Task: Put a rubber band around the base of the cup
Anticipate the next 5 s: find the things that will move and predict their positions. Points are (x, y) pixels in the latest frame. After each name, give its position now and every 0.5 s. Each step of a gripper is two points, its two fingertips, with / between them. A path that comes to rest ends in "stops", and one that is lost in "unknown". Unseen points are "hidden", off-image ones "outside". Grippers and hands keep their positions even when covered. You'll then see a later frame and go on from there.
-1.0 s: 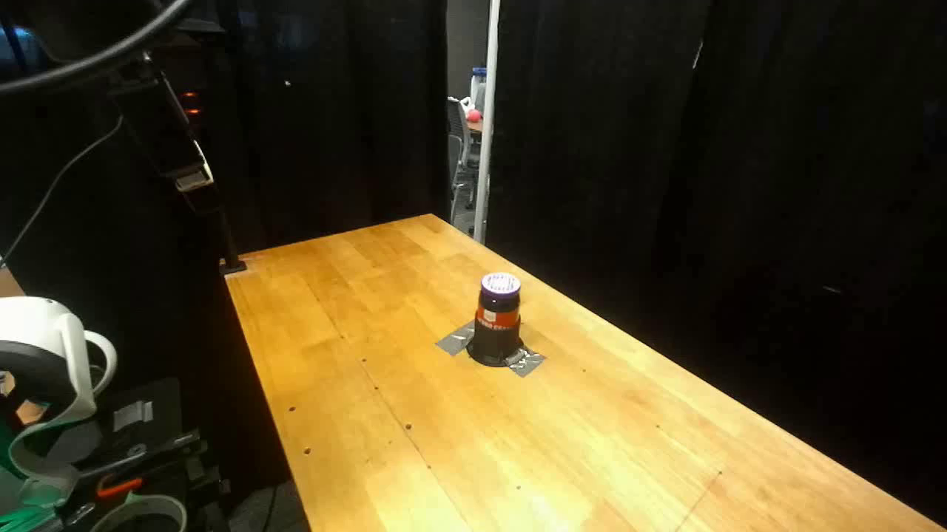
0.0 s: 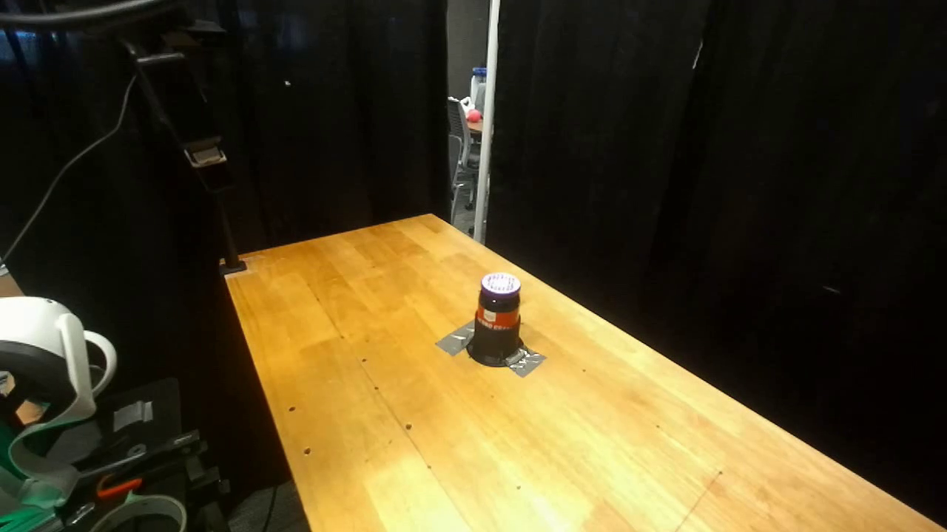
rubber band: (207, 158) (282, 137) (400, 151) (488, 196) (518, 246) (520, 277) (511, 284) (510, 288) (515, 289) stops
gripper: (228, 186)/(210, 159) (301, 163)/(275, 149) (419, 174)/(389, 162) (509, 214)/(478, 201) (547, 275)/(517, 257) (530, 299)/(504, 278) (519, 307)/(495, 284) (515, 315)/(492, 291) (523, 311)/(499, 287) (528, 315)/(505, 291) (528, 318)/(504, 294)

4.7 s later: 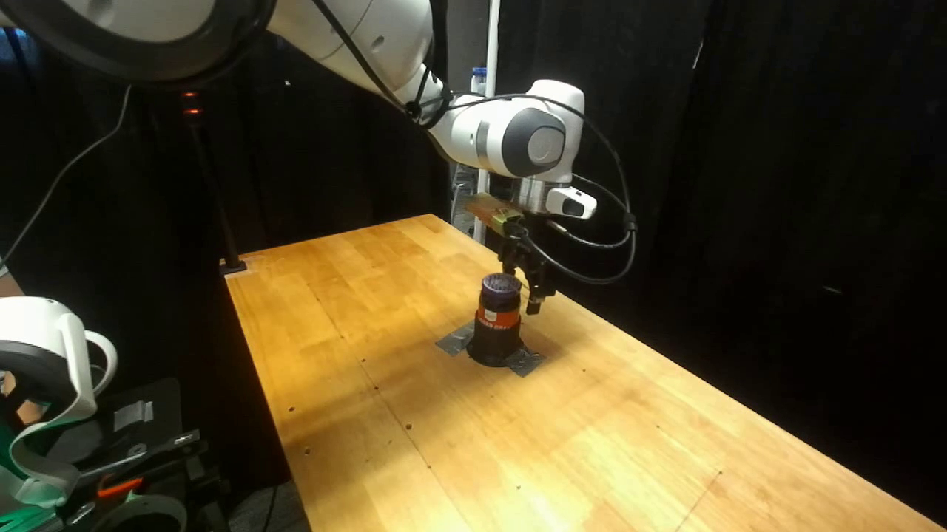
rubber band: (521, 290) (511, 299) (499, 300) (489, 300) (494, 303) (494, 295) stops
gripper: (532, 313)/(508, 290) (519, 322)/(495, 298) (505, 311)/(484, 285) (483, 325)/(466, 294) (480, 321)/(470, 299) (466, 297)/(464, 295) (477, 287)/(474, 285) (455, 300)/(452, 297) (475, 293)/(473, 292) (472, 283)/(470, 282) (470, 280)/(468, 279)

